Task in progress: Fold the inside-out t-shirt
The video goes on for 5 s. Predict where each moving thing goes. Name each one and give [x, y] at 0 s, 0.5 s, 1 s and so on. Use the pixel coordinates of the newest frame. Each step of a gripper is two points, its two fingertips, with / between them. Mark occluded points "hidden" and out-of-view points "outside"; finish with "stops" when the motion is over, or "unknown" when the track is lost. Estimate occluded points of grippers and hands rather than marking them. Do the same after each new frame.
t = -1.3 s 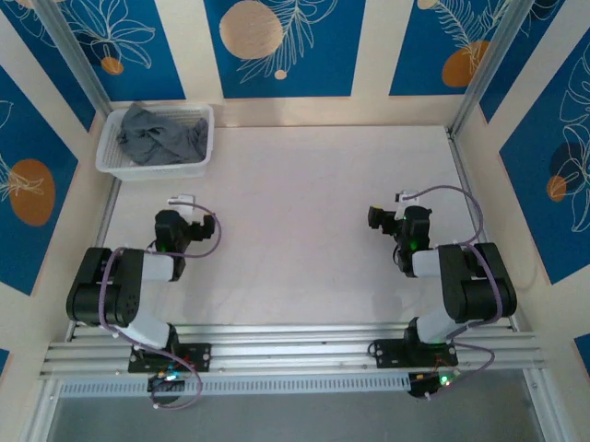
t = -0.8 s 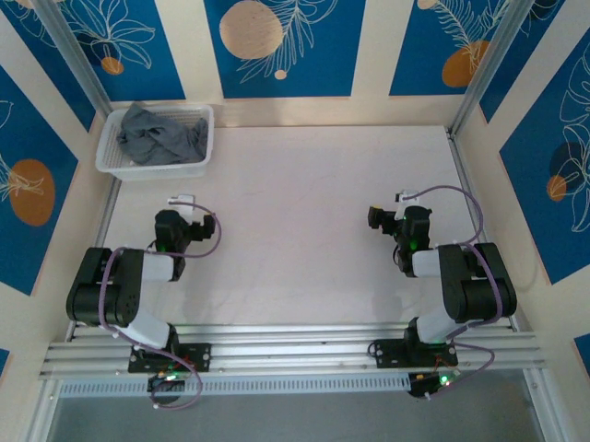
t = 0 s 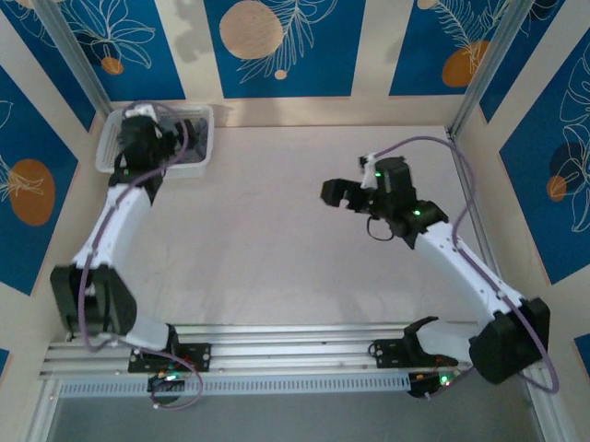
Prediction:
gray t-shirt: [160, 137] [194, 131] [228, 126] [262, 120] [278, 186] [291, 239] [290, 239] [280, 244] [277, 245] [273, 246] [269, 248]
robot's left gripper: [153, 139]/[185, 127] [151, 145]/[172, 127] [170, 98]/[170, 98] [209, 30]/[209, 30] [229, 172]/[249, 169] [246, 232]/[268, 231] [260, 223]/[260, 223] [210, 224]/[210, 224] [194, 240]/[194, 240] [187, 239]/[187, 239] [182, 238]/[182, 238]
robot's right gripper: [325, 189]/[354, 193] [308, 223]/[337, 226] [303, 216]/[334, 218] [297, 216]/[328, 218] [328, 204]/[357, 213] [315, 226]/[333, 229] [313, 221]/[313, 221] [267, 266]/[279, 264] [299, 200]/[316, 202] [307, 230]/[307, 230] [283, 224]/[283, 224]

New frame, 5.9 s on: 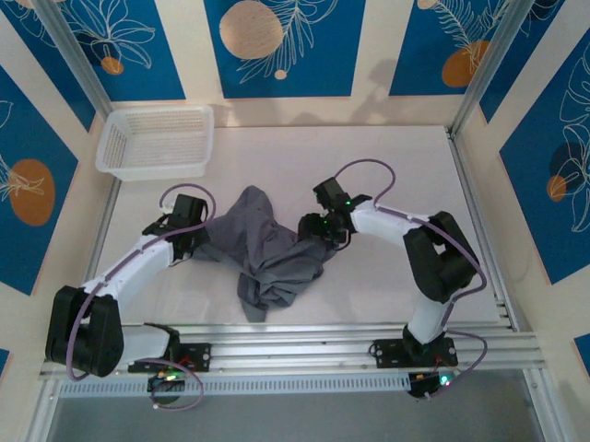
gray t-shirt: [266, 252] [266, 243] [269, 208] [275, 188] [313, 187] [316, 201] [318, 215] [319, 223] stops
robot's left gripper: [190, 236]/[190, 236] [184, 218]/[184, 218] [106, 118]/[106, 118] [42, 119]/[42, 119] [129, 55]/[129, 55] [193, 88]/[226, 81] [222, 124]/[253, 131] [265, 239]/[286, 264] [255, 277]/[278, 295] [259, 268]/[283, 285] [279, 274]/[298, 297]
robot's right gripper: [305, 233]/[327, 235] [327, 209]/[328, 209] [399, 129]/[399, 129] [509, 122]/[510, 122] [497, 50]/[497, 51] [412, 88]/[433, 111] [383, 167]/[405, 186] [332, 261]/[360, 272] [337, 267]/[364, 278] [347, 279]/[348, 279] [343, 268]/[344, 268]

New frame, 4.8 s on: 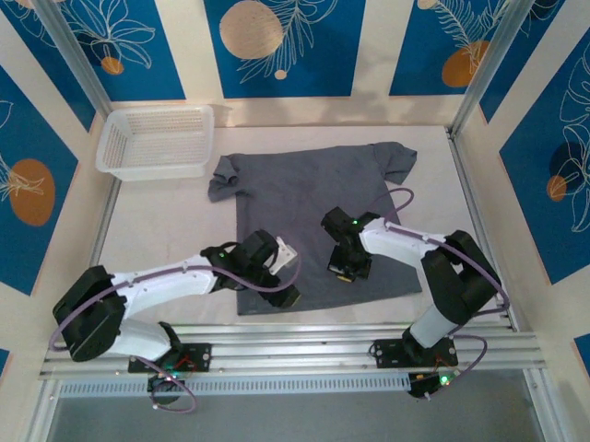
robot's left gripper: [273, 273]/[294, 295] [282, 276]/[300, 302] [278, 269]/[297, 295] [276, 268]/[295, 294] [276, 270]/[295, 295] [276, 270]/[295, 295] [277, 269]/[297, 295] [292, 269]/[310, 295] [333, 265]/[349, 289] [306, 259]/[313, 268] [312, 247]/[312, 247]
robot's right gripper: [345, 276]/[346, 277] [367, 267]/[383, 280] [405, 276]/[415, 297] [405, 279]/[408, 285] [395, 276]/[401, 287] [387, 275]/[395, 289] [386, 284]/[387, 284] [388, 264]/[388, 265] [388, 254]/[388, 255] [392, 247]/[392, 248] [355, 236]/[362, 241]

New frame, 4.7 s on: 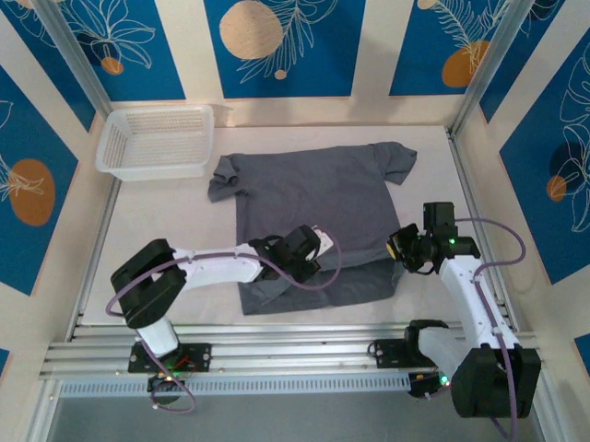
gray t-shirt: [317, 221] [317, 215] [318, 210] [318, 204] [320, 202] [314, 203] [310, 202] [309, 202] [315, 199] [328, 207] [326, 220]
robot's left gripper: [311, 260]/[311, 260] [311, 229]/[311, 229] [320, 202]/[320, 202] [326, 186]/[326, 186] [351, 151]/[351, 151] [391, 134]/[391, 134] [411, 170]/[411, 170] [397, 187]/[397, 187] [359, 161]/[359, 161] [263, 133]/[263, 133] [250, 208]/[250, 208]
robot's right gripper: [390, 246]/[390, 247] [322, 253]/[326, 252] [310, 223]/[311, 223] [304, 203]/[305, 202] [294, 199]/[294, 199] [286, 214]/[287, 214] [279, 212]/[293, 211] [287, 224]/[315, 215] [302, 222]/[302, 222] [306, 224]/[307, 224] [333, 182]/[333, 182]

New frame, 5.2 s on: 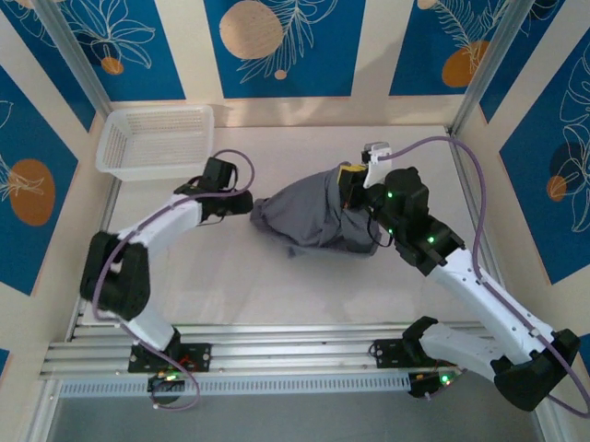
gray t-shirt: [320, 214] [323, 215] [317, 221] [330, 243] [322, 248] [309, 243] [296, 238] [289, 235] stops
robot's left gripper: [232, 205]/[247, 203] [298, 188]/[322, 197] [263, 210]/[278, 207] [305, 189]/[323, 195] [290, 220]/[291, 220] [279, 173]/[280, 173] [278, 184]/[278, 184] [258, 185]/[262, 184] [235, 210]/[250, 209] [262, 231]/[278, 236] [258, 136]/[259, 136]
robot's right gripper: [342, 168]/[343, 168] [329, 163]/[329, 163] [348, 172]/[348, 172] [314, 226]/[314, 226] [318, 233]/[318, 233] [292, 290]/[302, 278] [291, 221]/[310, 221] [293, 206]/[294, 206] [295, 204]/[296, 204] [294, 203]/[294, 203] [303, 158]/[303, 158]

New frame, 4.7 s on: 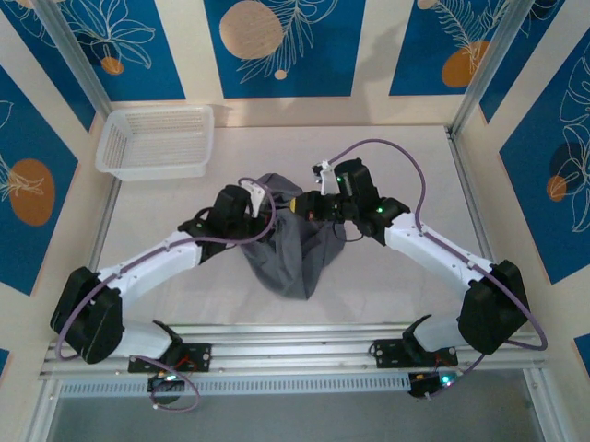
gray t-shirt: [292, 237] [290, 231] [288, 226] [289, 225] [292, 226] stops
robot's left gripper: [269, 218]/[269, 218] [255, 123]/[255, 123] [292, 183]/[292, 183] [300, 177]/[300, 177] [277, 166]/[290, 170] [257, 222]/[282, 233] [285, 214]/[289, 216] [291, 195]/[291, 195] [291, 194]/[291, 194] [289, 192]/[289, 192] [266, 200]/[275, 202]
robot's right gripper: [293, 204]/[294, 204] [314, 126]/[315, 126] [331, 203]/[347, 208] [279, 215]/[303, 214] [303, 214]/[303, 214] [306, 211]/[306, 211] [306, 212]/[307, 212] [333, 213]/[340, 216] [302, 213]/[308, 210] [287, 211]/[291, 210] [295, 212]/[295, 212]

